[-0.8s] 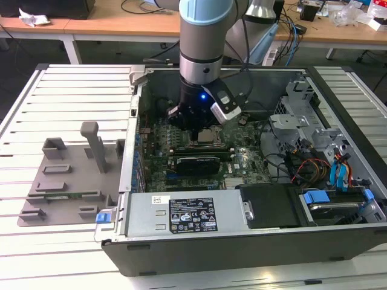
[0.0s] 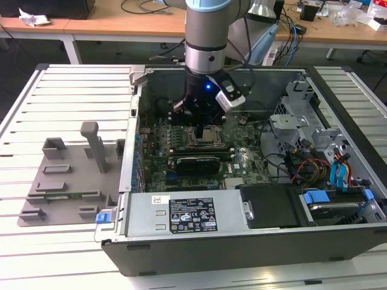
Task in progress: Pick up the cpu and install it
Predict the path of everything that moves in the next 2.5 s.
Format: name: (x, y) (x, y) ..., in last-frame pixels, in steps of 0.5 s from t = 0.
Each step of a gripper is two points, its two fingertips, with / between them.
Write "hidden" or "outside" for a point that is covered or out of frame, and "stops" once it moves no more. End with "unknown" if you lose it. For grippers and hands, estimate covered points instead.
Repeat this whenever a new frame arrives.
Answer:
gripper: (199, 139)/(199, 139) (202, 135)/(202, 135) (206, 134)/(206, 134) (207, 127)/(207, 127) (208, 123)/(208, 123) (209, 119)/(208, 119)

